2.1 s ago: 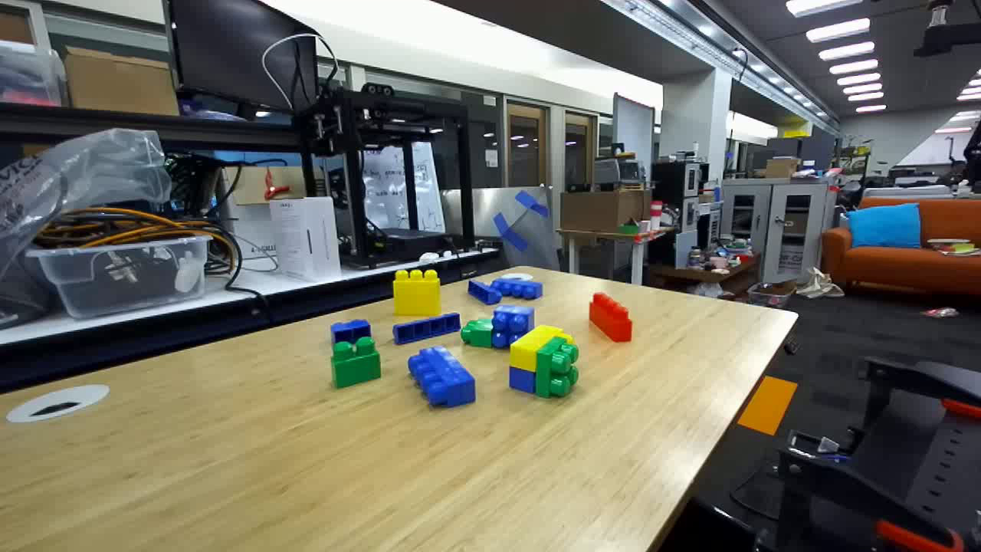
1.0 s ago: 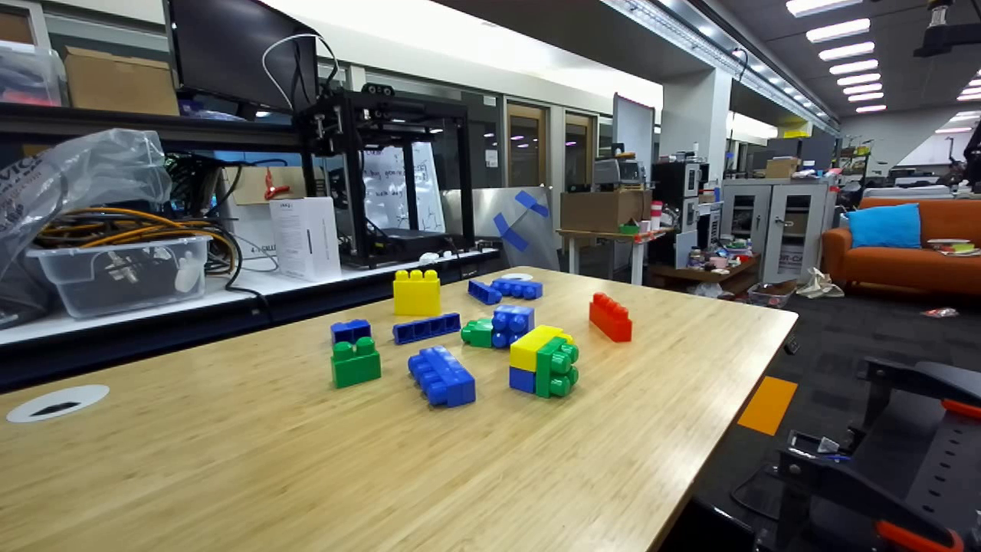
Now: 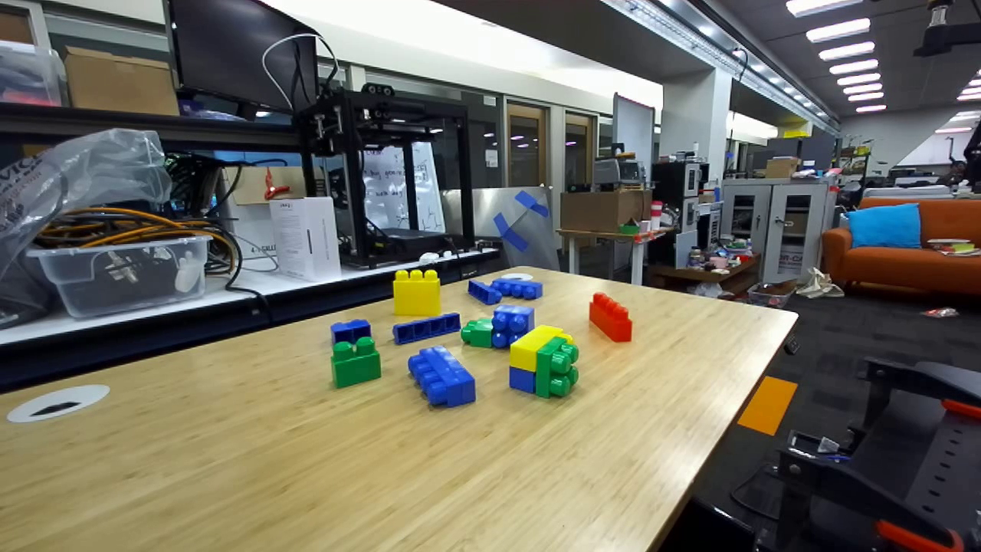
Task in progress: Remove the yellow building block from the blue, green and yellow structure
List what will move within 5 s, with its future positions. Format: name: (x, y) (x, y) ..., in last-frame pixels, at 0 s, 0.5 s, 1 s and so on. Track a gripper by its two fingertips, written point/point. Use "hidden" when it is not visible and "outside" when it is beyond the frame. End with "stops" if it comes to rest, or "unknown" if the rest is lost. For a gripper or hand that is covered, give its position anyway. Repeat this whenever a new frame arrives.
gripper: outside (646, 83)/(651, 74) (617, 129)/(639, 122) (613, 129)/(638, 122) (588, 196)/(624, 196) (534, 243)/(577, 246) (512, 275)/(564, 275) (527, 296)/(585, 290) (535, 306)/(593, 305) (535, 310)/(589, 316) (541, 307)/(591, 316)

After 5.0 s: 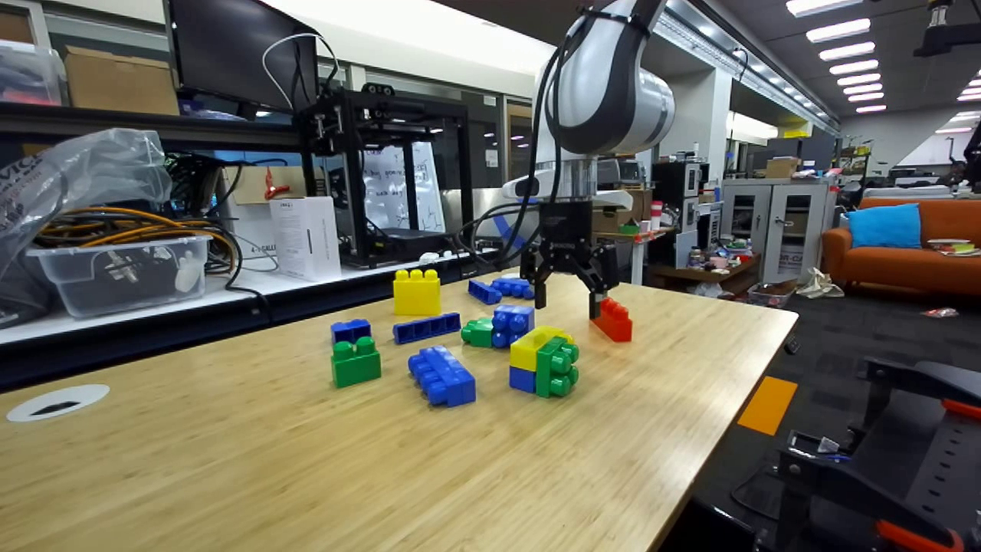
square green building block: (556, 368) (556, 368) (556, 368) (556, 368) (556, 368) (556, 368) (556, 368) (554, 367) (566, 366) (582, 358) (582, 343)
small blue building block: (529, 376) (529, 376) (529, 376) (529, 376) (529, 376) (529, 376) (529, 376) (525, 376) (534, 376) (548, 369) (550, 359)
gripper: (541, 307)/(591, 316) (541, 309)/(591, 318) (538, 311)/(589, 320) (538, 312)/(589, 320) (536, 310)/(588, 318) (528, 317)/(579, 324) (523, 332)/(573, 340) (529, 340)/(564, 346) (536, 345)/(572, 349) (556, 355)/(595, 352) (565, 344)/(603, 334)

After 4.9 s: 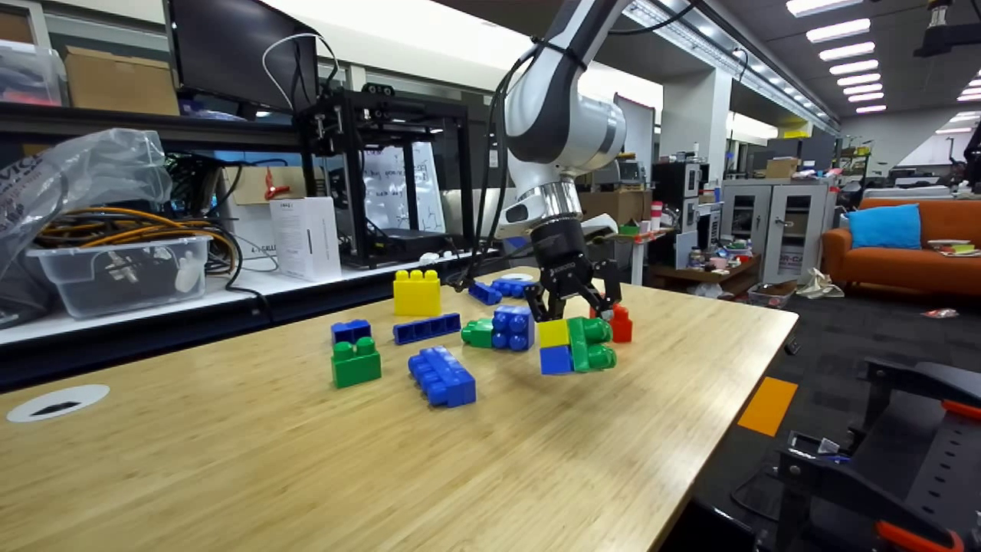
long yellow building block: (553, 333) (542, 334) (540, 337) (542, 343) (540, 348) (530, 348) (516, 342) (505, 336) (537, 340) (553, 334) (553, 332)
square green building block: (590, 343) (561, 343) (541, 346) (532, 351) (526, 353) (517, 386) stops
small blue building block: (556, 359) (533, 359) (524, 360) (528, 364) (527, 370) hidden hidden (527, 393) stops
gripper: (565, 347)/(604, 339) (560, 347)/(589, 337) (558, 350)/(571, 341) (564, 351)/(570, 340) (563, 361)/(566, 348) (557, 360)/(553, 351) (536, 355)/(527, 352) (530, 339)/(523, 344) (561, 334)/(554, 342) (580, 321)/(572, 329) (567, 314)/(559, 324)

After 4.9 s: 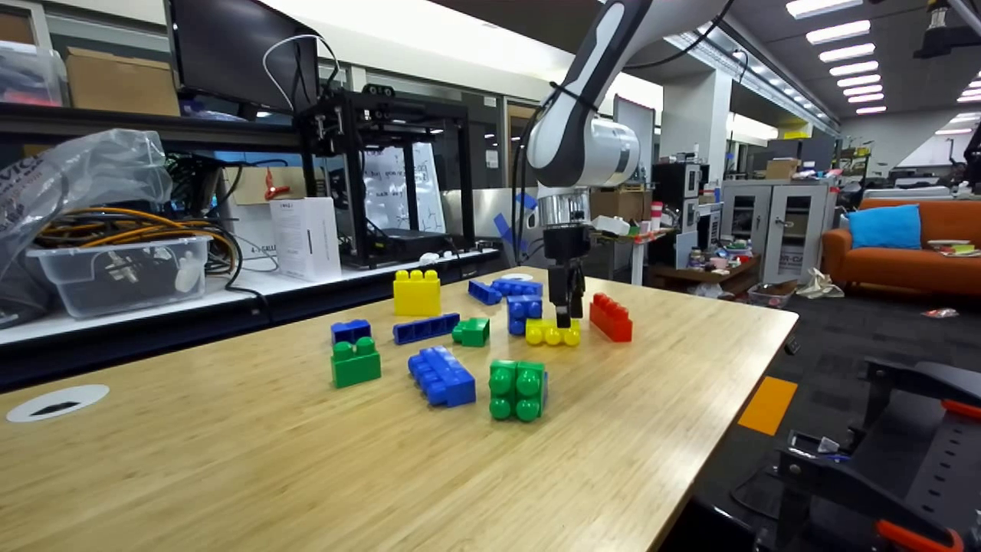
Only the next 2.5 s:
gripper: (575, 316)/(565, 326) (549, 300)/(544, 310) (540, 264)/(532, 273) (542, 238)/(518, 248) stops

